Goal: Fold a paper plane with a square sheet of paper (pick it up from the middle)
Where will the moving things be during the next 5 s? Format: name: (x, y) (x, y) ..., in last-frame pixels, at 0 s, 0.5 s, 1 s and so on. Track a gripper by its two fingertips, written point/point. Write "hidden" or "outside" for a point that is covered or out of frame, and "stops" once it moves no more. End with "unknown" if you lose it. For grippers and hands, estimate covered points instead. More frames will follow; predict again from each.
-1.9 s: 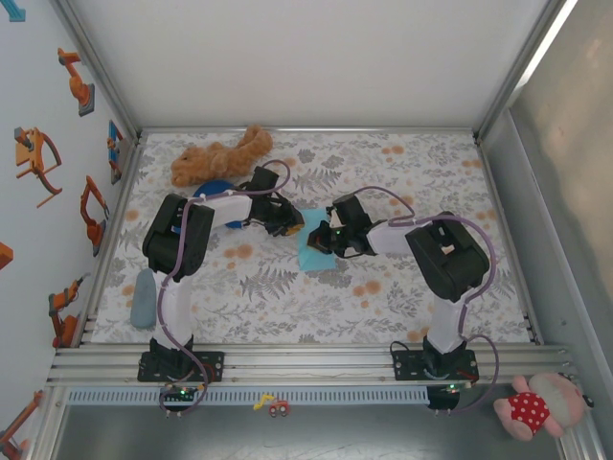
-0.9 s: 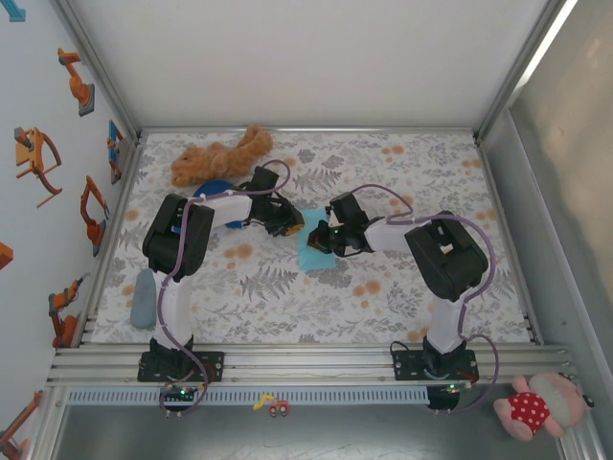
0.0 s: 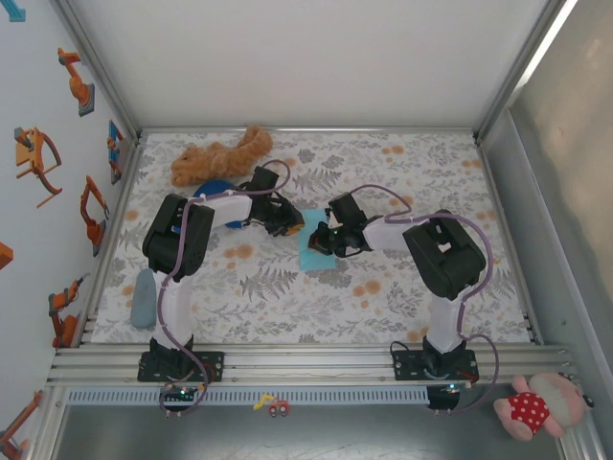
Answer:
robot's left gripper: (300, 230)/(304, 227) (300, 229)/(304, 227) (289, 215)/(294, 211) (285, 224)/(289, 221) (303, 238)/(303, 237) (302, 239)/(305, 237) stops

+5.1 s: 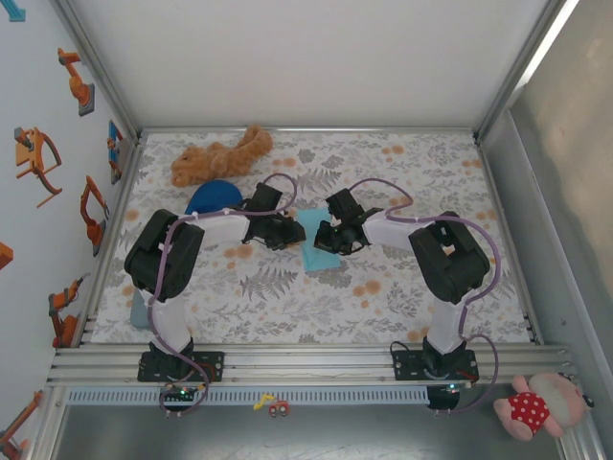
robot's left gripper: (300, 242)/(305, 240) (304, 241)/(305, 240) (306, 239)/(308, 239) (307, 239)/(309, 239) (309, 239)/(310, 238) (311, 236)/(312, 236) (312, 236)/(313, 235) (313, 235)/(314, 235) (313, 231)/(315, 230) (313, 230)/(320, 227) (312, 225)/(318, 222)
robot's right gripper: (317, 246)/(318, 246) (316, 242)/(317, 242) (321, 247)/(329, 249) stops

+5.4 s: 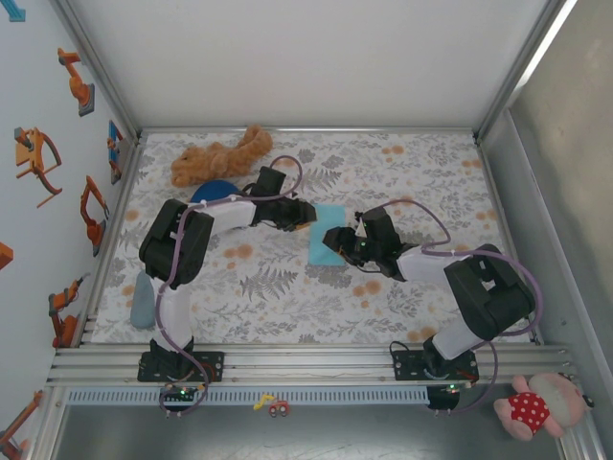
robot's left gripper: (311, 223)/(318, 220) (315, 219)/(320, 216) (315, 224)/(320, 222) (314, 226)/(319, 225) (314, 227)/(319, 225) (314, 227)/(319, 225) (314, 227)/(319, 225) (314, 227)/(319, 225) (314, 227)/(319, 225) (314, 226)/(319, 225) (297, 212)/(302, 210)
robot's right gripper: (323, 240)/(333, 248) (336, 255)/(336, 255) (340, 261)/(340, 261) (327, 248)/(327, 248) (322, 249)/(323, 249) (319, 249)/(319, 249) (319, 250)/(319, 250) (318, 250)/(318, 250) (318, 252)/(318, 252) (317, 251)/(319, 252) (311, 246)/(319, 252)

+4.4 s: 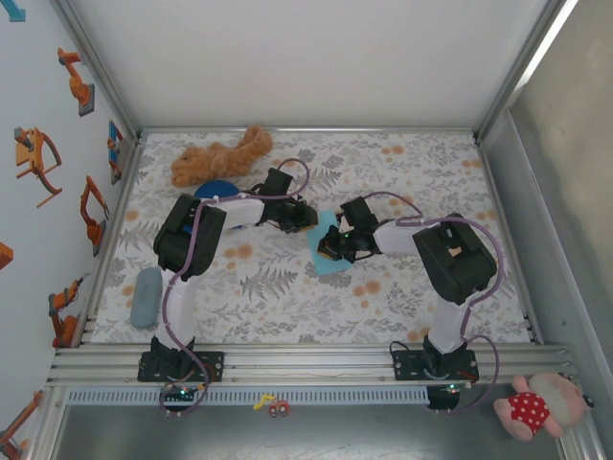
robot's left gripper: (314, 227)/(319, 225) (302, 218)/(307, 216) (294, 221)/(299, 219) (309, 238)/(310, 238) (316, 244)/(317, 244) (313, 246)/(314, 246) (313, 246)/(314, 246) (313, 246)/(314, 246) (311, 244)/(312, 244) (311, 244)/(311, 243) (318, 240)/(319, 240)
robot's right gripper: (318, 252)/(318, 252) (312, 247)/(319, 252) (312, 247)/(319, 251) (319, 251)/(319, 251) (319, 251)/(319, 251) (318, 250)/(318, 250) (322, 242)/(322, 242) (342, 236)/(343, 236) (333, 230)/(334, 230) (325, 240)/(325, 240) (326, 240)/(326, 240)

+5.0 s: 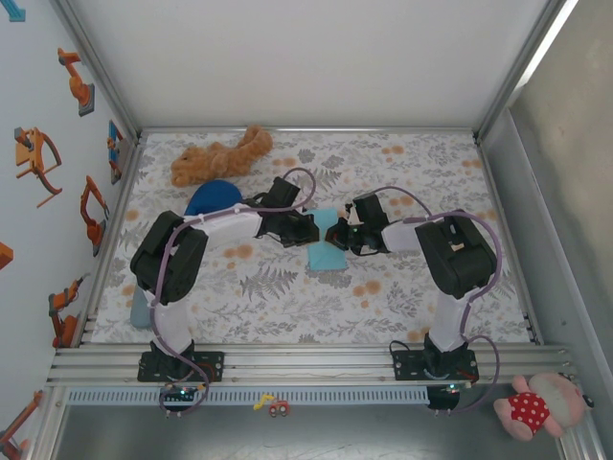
light blue folded paper: (325, 240) (325, 240) (325, 240) (325, 240) (325, 239) (328, 239) (328, 239) (328, 238) (327, 238) (322, 226) (316, 212)
robot's left gripper: (318, 240)/(319, 240) (324, 251)/(326, 251) (325, 254)/(326, 254) (322, 257)/(322, 257) (304, 273)/(305, 273) (313, 243)/(315, 243) (313, 238)/(316, 237) (311, 240)/(314, 239) (311, 240)/(314, 239) (311, 240)/(314, 239) (296, 223)/(305, 217)
robot's right gripper: (326, 240)/(326, 240) (326, 240)/(326, 240) (326, 240)/(326, 240) (326, 240)/(326, 241) (326, 238)/(326, 239) (327, 230)/(333, 235) (332, 235)/(340, 242) (331, 238)/(337, 243) (328, 237)/(331, 240) (324, 243)/(325, 244) (321, 224)/(321, 224)

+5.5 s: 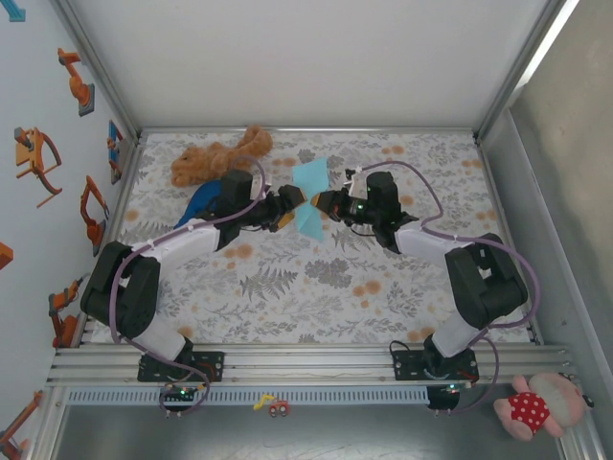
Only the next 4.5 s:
light blue folded paper: (310, 198) (311, 198) (312, 197) (287, 202) (270, 208) (279, 230) (280, 231) (279, 231) (291, 232) (308, 235)
robot's left gripper: (294, 214)/(306, 201) (302, 205)/(307, 198) (302, 202)/(303, 201) (280, 201)/(282, 201) (265, 211)/(267, 212) (292, 232)/(303, 235) (251, 226)/(277, 219) (224, 229)/(252, 216) (230, 238)/(258, 225) (255, 244)/(281, 232)
robot's right gripper: (312, 201)/(312, 201) (314, 196)/(314, 197) (316, 198)/(318, 201) (348, 197)/(355, 201) (373, 201)/(381, 205) (386, 212)/(394, 216) (338, 221)/(351, 225) (280, 234)/(286, 234) (285, 236)/(291, 237) (322, 243)/(329, 243)

